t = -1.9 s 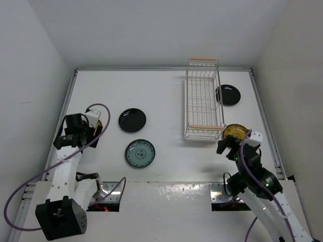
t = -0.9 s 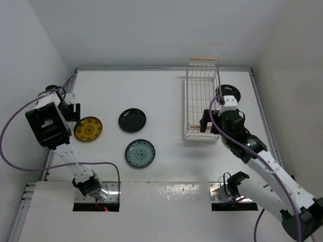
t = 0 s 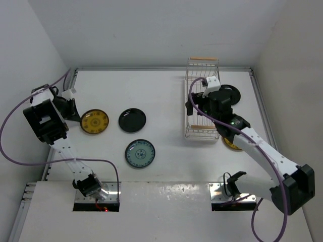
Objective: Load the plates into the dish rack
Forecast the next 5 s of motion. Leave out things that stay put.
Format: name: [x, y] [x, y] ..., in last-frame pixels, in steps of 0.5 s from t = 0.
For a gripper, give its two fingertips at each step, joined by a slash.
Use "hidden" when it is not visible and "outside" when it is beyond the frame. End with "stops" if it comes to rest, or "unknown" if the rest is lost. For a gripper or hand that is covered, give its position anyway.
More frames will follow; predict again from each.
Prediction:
yellow patterned plate: [94, 122] [101, 103] [118, 91] [141, 92] [155, 91] hidden hidden hidden [212, 114] stops
robot's left gripper: [82, 121]/[82, 121] [83, 105]/[83, 105] [109, 83]/[109, 83] [130, 84]/[130, 84] [129, 83]/[137, 87] [104, 81]/[117, 84] [105, 83]/[118, 86] [105, 84]/[118, 87] [106, 84]/[119, 87] [106, 86]/[119, 89] [106, 88]/[119, 91]
robot's right gripper: [187, 103]/[205, 99] [175, 97]/[192, 91] [151, 93]/[166, 85] [148, 95]/[155, 92] [160, 94]/[161, 94] [216, 84]/[218, 84] [222, 106]/[224, 106] [220, 110]/[221, 110] [217, 114]/[218, 114] [211, 109]/[225, 108] [243, 112]/[258, 123]

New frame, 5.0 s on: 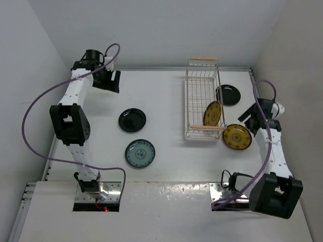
yellow patterned plate: [237, 137] [237, 137] [236, 132] [246, 127] [255, 113] [215, 90] hidden hidden [207, 108] [207, 110] [208, 112]
robot's left gripper: [106, 89]/[119, 92] [106, 103]/[118, 106] [105, 103]/[117, 107] [105, 103]/[117, 107] [105, 103]/[117, 107] [105, 103]/[117, 107] [104, 103]/[116, 107] [104, 103]/[116, 107] [104, 103]/[116, 107] [104, 103]/[116, 107] [107, 105]/[118, 109]
robot's right gripper: [244, 120]/[257, 132] [237, 143]/[243, 153] [242, 143]/[242, 144] [255, 136]/[256, 137] [266, 119]/[267, 119] [230, 85]/[231, 85] [217, 102]/[217, 102] [216, 110]/[216, 110] [215, 106]/[216, 106] [216, 108]/[217, 108] [211, 112]/[214, 112]

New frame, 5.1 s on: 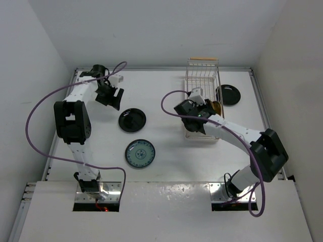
black plate: [132, 120] [132, 120] [137, 123] [146, 107] [154, 106] [192, 88] hidden hidden hidden [203, 113] [203, 114]
robot's left gripper: [108, 105]/[120, 109] [118, 115]/[126, 119] [128, 118]/[128, 118] [138, 98]/[138, 98] [132, 94]/[138, 99] [115, 95]/[127, 100] [115, 96]/[127, 101] stops
robot's right gripper: [209, 113]/[216, 112] [203, 101]/[221, 98] [187, 103]/[205, 97] [155, 109]/[167, 102] [158, 105]/[159, 105] [201, 91]/[202, 91] [212, 110]/[214, 110] [212, 111]/[213, 111] [209, 108]/[210, 108] [206, 113]/[209, 113] [207, 92]/[224, 93]

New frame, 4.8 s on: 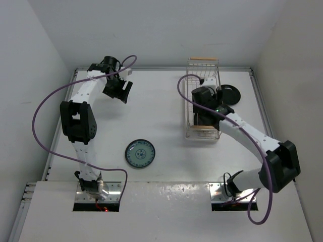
blue-green patterned plate: [140, 153] [140, 153] [140, 153] [141, 155] [143, 144] [149, 128] [157, 114] [159, 108] [161, 103] [185, 88] hidden
robot's left gripper: [114, 98]/[126, 102] [116, 100]/[126, 105] [125, 135]/[130, 143] [129, 144]/[133, 150] [132, 147]/[132, 147] [137, 112]/[137, 112] [148, 95]/[148, 95] [151, 100]/[151, 100] [147, 88]/[154, 97] [119, 72]/[134, 80] [106, 77]/[123, 83]
robot's right gripper: [201, 104]/[217, 104] [233, 89]/[246, 97] [229, 90]/[241, 98] [234, 94]/[247, 101] [232, 93]/[246, 99] [185, 104]/[198, 100] [160, 103]/[172, 94] [163, 98]/[166, 96] [166, 97]/[166, 97] [199, 79]/[200, 79] [210, 99]/[211, 100]

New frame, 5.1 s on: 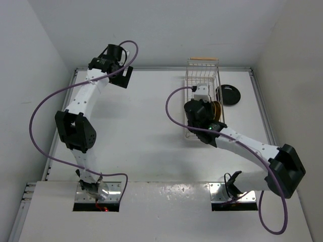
black plate: [228, 95] [228, 95] [228, 95] hidden [227, 94] [227, 93] [229, 93] [241, 99] [226, 93] [205, 90] [193, 100]
robot's left gripper: [105, 79]/[122, 85] [103, 79]/[121, 85] [103, 80]/[121, 86] [103, 80]/[120, 86] [102, 92]/[118, 98] [102, 96]/[117, 102] [102, 94]/[118, 100] [107, 94]/[122, 99] stops
robot's right gripper: [210, 101]/[211, 101] [208, 106]/[208, 106] [200, 110]/[207, 109] [210, 82]/[228, 84] [233, 102]/[238, 108] [232, 98]/[235, 104] [237, 100]/[237, 101] [250, 107]/[250, 107] [253, 91]/[253, 92] [216, 95]/[217, 96] [206, 103]/[206, 103]

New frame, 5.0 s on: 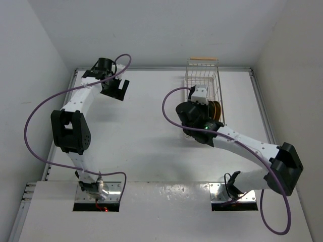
black plate: [193, 100] [194, 106] [195, 107] [194, 109] [193, 110] [195, 109] [193, 107] [194, 110] [195, 114] stops
robot's right gripper: [206, 103]/[206, 103] [206, 111]/[206, 111] [199, 112]/[200, 112] [201, 114]/[201, 114] [200, 114]/[201, 114] [201, 112]/[202, 112] [199, 111]/[200, 111] [202, 111]/[203, 111] [197, 112]/[205, 114] [193, 102]/[213, 102] [234, 101]/[255, 106]

